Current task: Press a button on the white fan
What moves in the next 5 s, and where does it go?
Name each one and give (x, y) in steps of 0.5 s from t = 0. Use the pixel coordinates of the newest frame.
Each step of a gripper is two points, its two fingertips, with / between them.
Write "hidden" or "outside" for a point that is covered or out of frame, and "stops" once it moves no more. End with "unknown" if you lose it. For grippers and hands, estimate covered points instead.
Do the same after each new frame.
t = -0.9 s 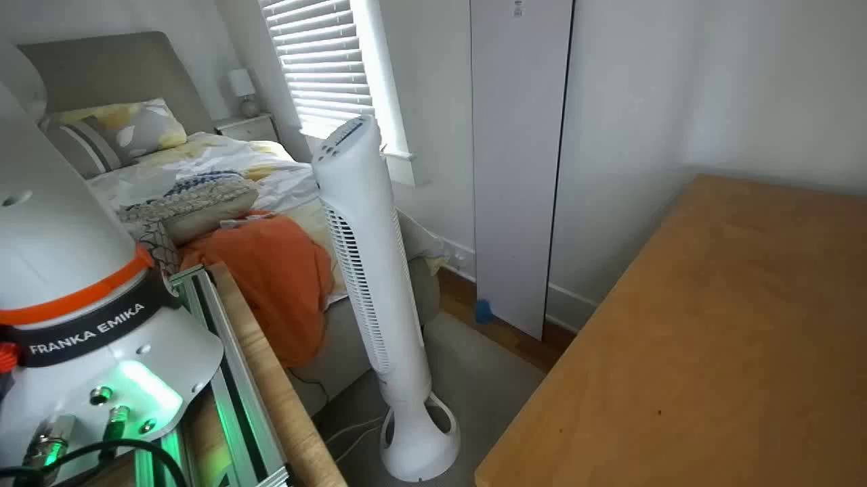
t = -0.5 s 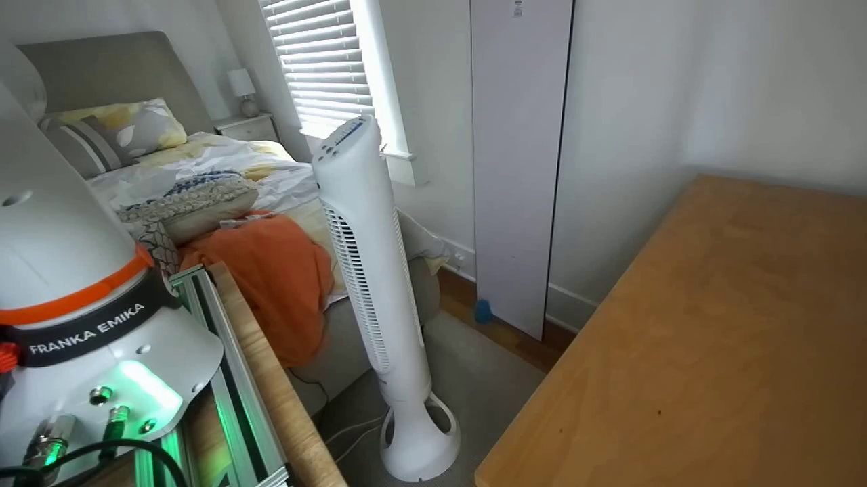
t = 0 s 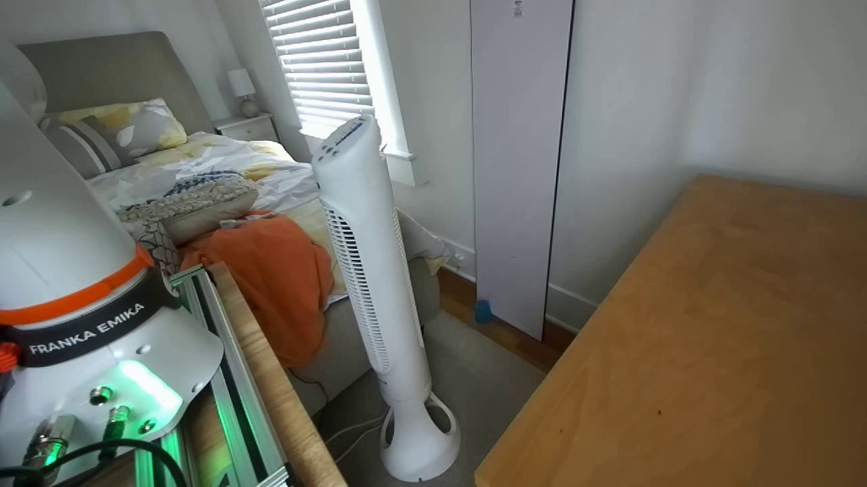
gripper: outside outside outside/(268, 2) (266, 39)/(253, 46) (281, 90)/(276, 90) (303, 113)/(302, 113) (307, 119)/(307, 119) (310, 134)/(310, 134) (315, 143)/(315, 143) (319, 148)/(319, 147) (321, 152)/(321, 152)

